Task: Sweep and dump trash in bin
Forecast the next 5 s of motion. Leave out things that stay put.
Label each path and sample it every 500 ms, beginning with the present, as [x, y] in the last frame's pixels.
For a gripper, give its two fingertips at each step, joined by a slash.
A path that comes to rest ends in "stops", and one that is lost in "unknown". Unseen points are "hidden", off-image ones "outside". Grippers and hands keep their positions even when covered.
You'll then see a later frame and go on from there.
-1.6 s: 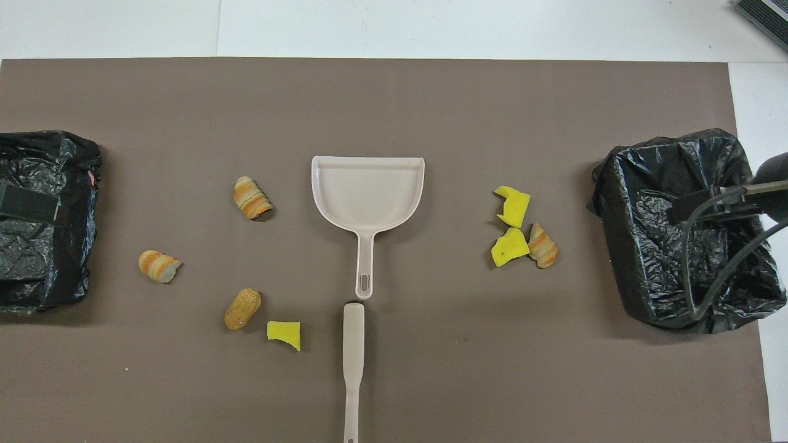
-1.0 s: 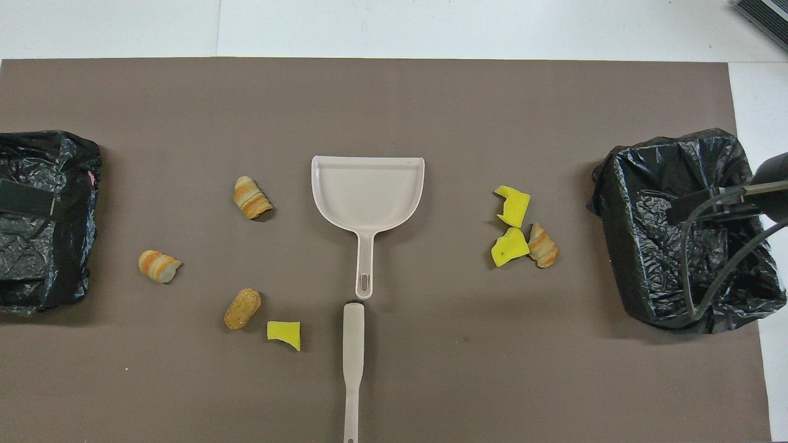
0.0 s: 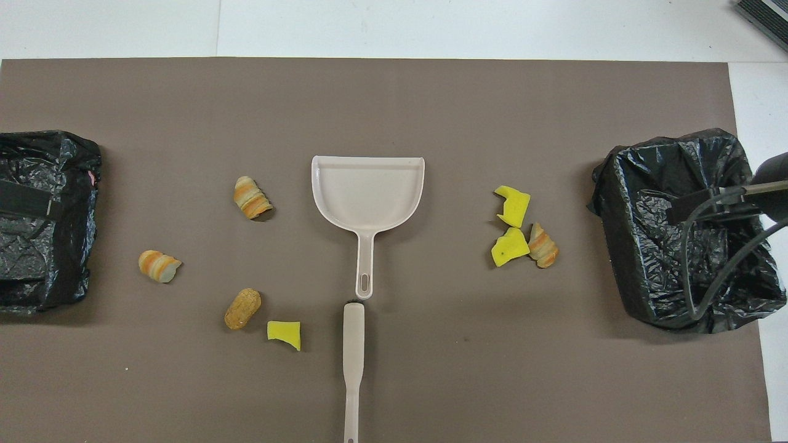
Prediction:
beige hand brush: [353, 375] [353, 375] [353, 375] [353, 375] [353, 375] [353, 375] [353, 375] [354, 375] [345, 369] [281, 347] [176, 293]
robot's left gripper: [51, 210]/outside [52, 211]/outside [54, 214]/outside [73, 229]/[1, 223] [166, 296]/[101, 287] [285, 367]/[227, 359] [359, 419]/[308, 409] [371, 426]/[335, 420] [355, 411]/[341, 410] [287, 392]/[271, 394] [189, 332]/[173, 335]
robot's right gripper: [736, 210]/[672, 217] [736, 210]/[672, 217] [736, 210]/[672, 217] [736, 210]/[672, 217] [736, 210]/[672, 217] [736, 210]/[672, 217] [736, 210]/[672, 217] [736, 210]/[672, 216] [736, 210]/[672, 216] [719, 210]/[656, 218] [582, 199]/[526, 201]

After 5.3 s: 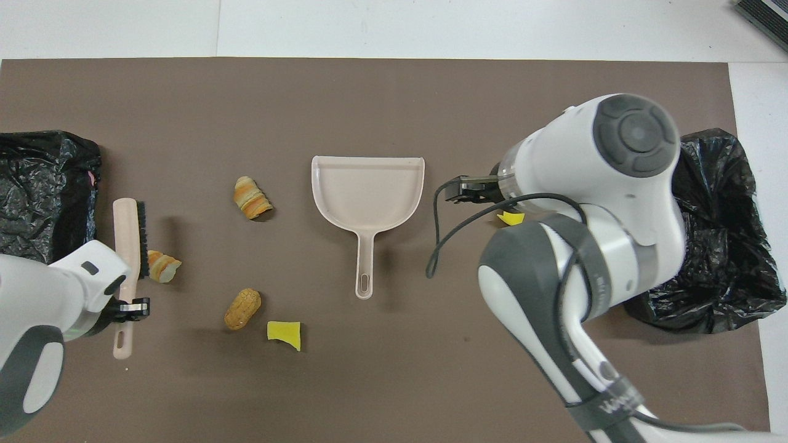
beige dustpan: [367, 209] [367, 209] [367, 209] [373, 212] [395, 198] [402, 213] [413, 237] [412, 245] [410, 247] [412, 250] [418, 253]
beige hand brush: [127, 274] [117, 278] [148, 281] [206, 271] [229, 292] [277, 352] [284, 382] [257, 350] [234, 297] [203, 293] [172, 308]
striped toy croissant: [159, 266] [159, 266] [172, 255] [232, 250] stops
yellow foam wedge: [284, 333] [284, 333] [284, 333] [284, 333] [284, 333] [284, 333] [284, 333] [268, 303] hidden [260, 262] [260, 262]
robot's left gripper: [130, 313]/[114, 315] [120, 315]/[104, 317] [161, 312]/[147, 317] [222, 303]/[208, 308] [223, 327]/[208, 328] [263, 396]/[250, 389] [268, 442]/[257, 433] [227, 391]/[217, 382] [205, 326]/[196, 318] [188, 333]/[175, 330] [172, 348]/[156, 352]
robot's right gripper: [505, 198]/[453, 197] [404, 229]/[356, 225] [386, 249]/[343, 246] [378, 266]/[363, 266] [430, 249]/[415, 256] [457, 247]/[446, 259] [480, 239]/[477, 255] [477, 229]/[479, 245] [473, 228]/[475, 243] [474, 233]/[476, 248] [480, 231]/[482, 247]

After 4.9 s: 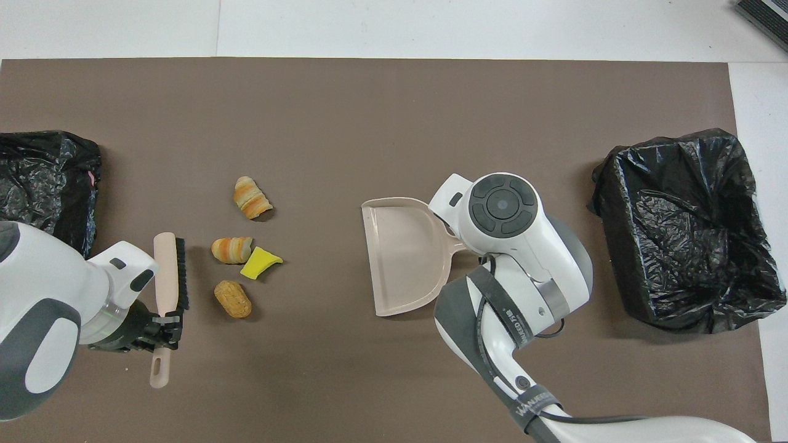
beige dustpan: [419, 253] [414, 252] [408, 254] [404, 255] stops
beige hand brush: [166, 306] [206, 316] [279, 306] [346, 297] [350, 278] [273, 233] [198, 209] [184, 220] [233, 260] [286, 296] [332, 320]
striped toy croissant: [252, 198] [252, 198] [252, 198] [252, 198] [252, 198] [252, 198] [252, 198] [257, 202] [293, 232] [333, 261] [373, 279]
striped toy croissant: [232, 250] [232, 250] [302, 246] [368, 243] [388, 243] [387, 244] [387, 244] [387, 244] [387, 244] [385, 243] [380, 243]
brown oval nugget: [233, 299] [233, 299] [307, 287] [376, 277] [403, 280] stops
yellow foam wedge: [260, 262] [260, 262] [334, 248] [400, 237] [412, 239] [412, 239] [412, 239] [412, 239] [412, 239] [411, 238] [406, 236]
robot's left gripper: [172, 343]/[156, 347] [221, 347]/[207, 352] [291, 328]/[278, 332] [358, 334]/[345, 334] [362, 320]/[348, 321] [284, 269]/[271, 270] [168, 247]/[155, 243] [161, 257]/[151, 250] [199, 300]/[189, 293] [281, 334]/[269, 329] [350, 357]/[336, 357]
robot's right gripper: [480, 232]/[482, 247] [475, 234]/[477, 250] [466, 241]/[467, 257] [466, 241]/[467, 256] [466, 241]/[467, 257] [466, 241]/[467, 257] [466, 241]/[467, 257] [466, 241]/[467, 257] [466, 241]/[467, 257] [465, 241]/[466, 256] [459, 241]/[460, 256]

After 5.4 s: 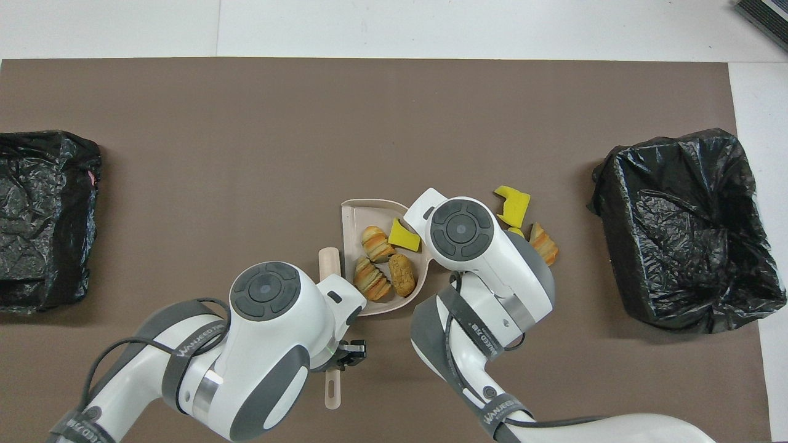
beige dustpan: [395, 253] [410, 239] [485, 212] [586, 190] [699, 198] [758, 199] [757, 212] [764, 212] [716, 199] [630, 184] [531, 181]
beige hand brush: [331, 325] [302, 331] [330, 388] [336, 404] stops
striped toy croissant: [372, 281] [383, 262] [457, 240] [558, 220] [664, 230] [712, 234] [651, 255] [652, 253] [651, 253] [651, 253] hidden
striped toy croissant: [377, 244] [390, 226] [463, 201] [560, 178] [666, 188] [719, 191] [650, 215] [650, 218] hidden hidden hidden
brown oval nugget: [401, 274] [414, 260] [490, 235] [593, 213] [704, 221] [750, 226] [675, 255] [682, 251] [681, 251] [681, 251] hidden
yellow foam wedge: [404, 236] [417, 220] [494, 193] [595, 169] [703, 177] [758, 178] [703, 202] [694, 218] [699, 224] [699, 224] hidden
robot's left gripper: [341, 363]/[327, 364] [317, 371]/[302, 375] [338, 431]/[323, 432] outside outside [356, 442]/outside [375, 370]/[323, 374] [294, 283]/[234, 280] [150, 257]/[75, 246] [86, 233]/[6, 224] [73, 226]/outside
robot's right gripper: [458, 241]/[459, 256] [476, 226]/[476, 242] [562, 198]/[563, 215] [668, 172]/[670, 189] outside outside outside outside outside [721, 209]/[711, 226] [587, 234]/[572, 246]

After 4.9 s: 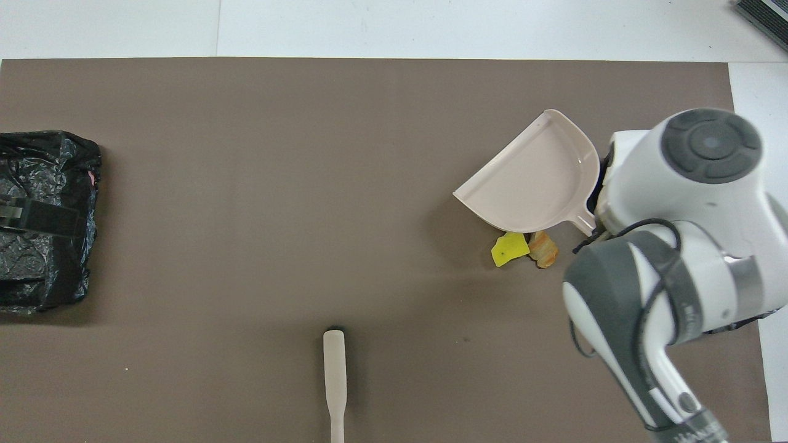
beige dustpan: [543, 182] [461, 175] [393, 176] [362, 187] stops
beige hand brush: [336, 399] [336, 399] [336, 399] [336, 399] [336, 399] [336, 399] [336, 399] [336, 399] [336, 399] [337, 398] [350, 389]
robot's left gripper: [73, 226]/outside [66, 228]/outside [40, 225]/outside [45, 222]/outside [40, 222]/outside [39, 222]/outside [54, 228]/outside [133, 221]/[58, 210] [296, 221]/[235, 219] [375, 228]/[326, 231] [389, 230]/[344, 231]
robot's right gripper: [607, 233]/[593, 245] [497, 240]/[481, 245] [408, 237]/[392, 239] [372, 239]/[355, 240] [397, 232]/[348, 232] [393, 306]/[340, 307] [377, 363]/[325, 365] [365, 409]/[319, 410] [357, 431]/[317, 432] [352, 436]/[325, 437] [350, 426]/[337, 425]

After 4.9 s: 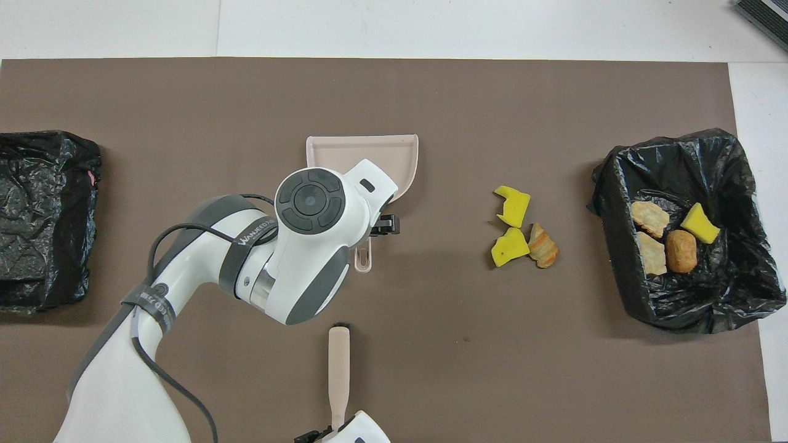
beige dustpan: [362, 187] [362, 187] [361, 185] [355, 178] [342, 195] [343, 215] [350, 236] [351, 246] stops
beige hand brush: [339, 396] [378, 369] [463, 323] [535, 280] [568, 265] [559, 260] [533, 259] [480, 264] [403, 281] [375, 295] [407, 306]
notched yellow foam scrap: [512, 206] [512, 206] [512, 206] [512, 206] [512, 206] [506, 206] [497, 208] [446, 213] [370, 228] [338, 236] [345, 235]
yellow foam scrap: [508, 247] [508, 247] [508, 247] [508, 247] [508, 247] [502, 246] [493, 243] [441, 249] [365, 266] [341, 271] [346, 271]
striped toy croissant: [542, 246] [542, 246] [542, 246] [542, 246] [542, 246] [534, 247] [523, 247] [471, 252] [400, 265] [381, 270] [377, 278]
robot's left gripper: [383, 228]/[336, 230] [389, 233]/[357, 234] [374, 224]/[353, 223] [355, 218]/[340, 215] [306, 226]/[295, 213] [289, 235]/[286, 220] [299, 254]/[297, 239] [296, 260]/[294, 244] stops
robot's right gripper: [346, 432]/[333, 432] [384, 398]/[371, 396] [468, 354]/[454, 352] [549, 299]/[535, 299] [593, 284]/[579, 283] [572, 281]/[560, 282] [544, 281]/[532, 282] [487, 285]/[475, 286] [401, 307]/[389, 308] [367, 319]/[355, 320] [415, 326]/[402, 328]

